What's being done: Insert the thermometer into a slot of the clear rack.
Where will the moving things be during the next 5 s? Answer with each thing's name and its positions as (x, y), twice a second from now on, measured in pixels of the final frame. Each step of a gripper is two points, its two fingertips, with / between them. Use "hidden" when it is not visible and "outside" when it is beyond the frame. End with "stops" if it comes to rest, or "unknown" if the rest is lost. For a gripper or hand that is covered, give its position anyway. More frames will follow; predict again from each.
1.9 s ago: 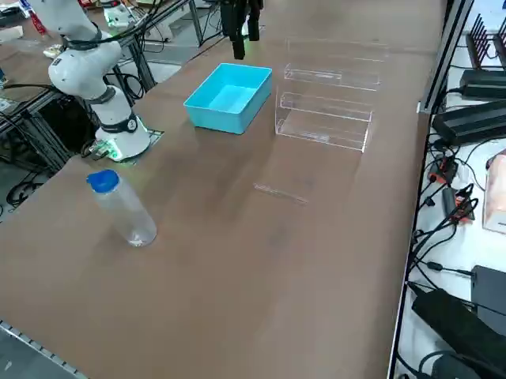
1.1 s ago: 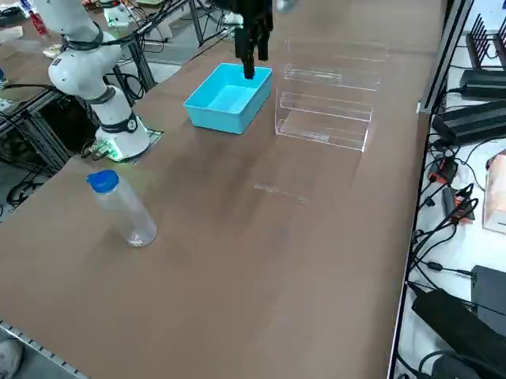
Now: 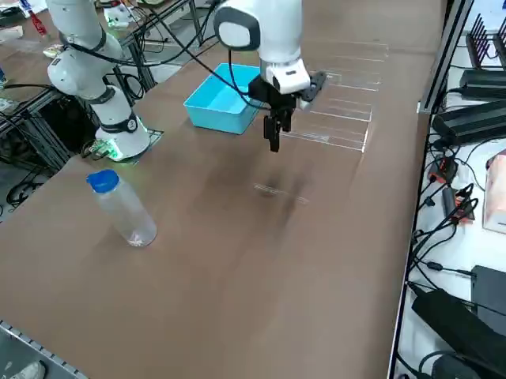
gripper: (275, 151)/(287, 132) (274, 174)/(287, 155) (272, 190)/(285, 171) (271, 199)/(286, 181) (274, 201)/(289, 183) (275, 202)/(289, 185) (276, 202)/(288, 188) (276, 202)/(287, 189) (276, 202)/(286, 190) (277, 202)/(286, 191) (281, 198)/(284, 194)

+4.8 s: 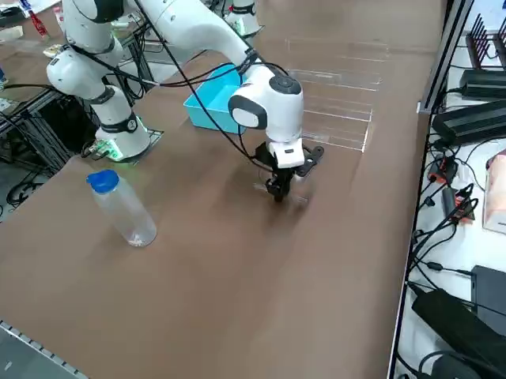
clear glass thermometer: (281, 193) (284, 188) (289, 178) (299, 151) (309, 123) (315, 107) (317, 100) (319, 94) stops
gripper: (279, 200)/(285, 193) (281, 198)/(284, 193) (288, 184)/(291, 180) (298, 151)/(301, 146) (309, 123)/(312, 118) (315, 106)/(318, 101) (317, 100)/(320, 96) (319, 99)/(322, 95) stops

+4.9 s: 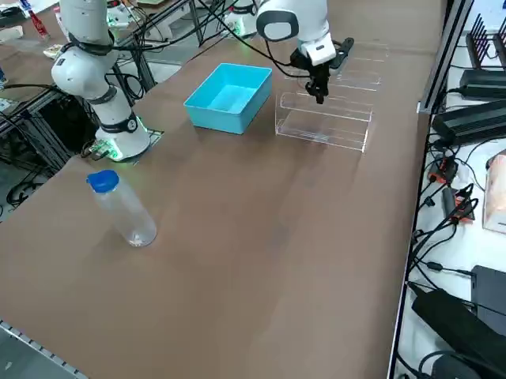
clear glass thermometer: (321, 96) (321, 97) (321, 99) (320, 103) (320, 106) stops
gripper: (322, 101)/(325, 97) (322, 102)/(325, 97) (321, 104)/(324, 100) (320, 106)/(324, 100) (318, 111)/(328, 94) (316, 106)/(327, 88) (305, 104)/(315, 84) (287, 95)/(299, 74) (268, 81)/(282, 59) (248, 61)/(263, 41) (235, 54)/(251, 36)

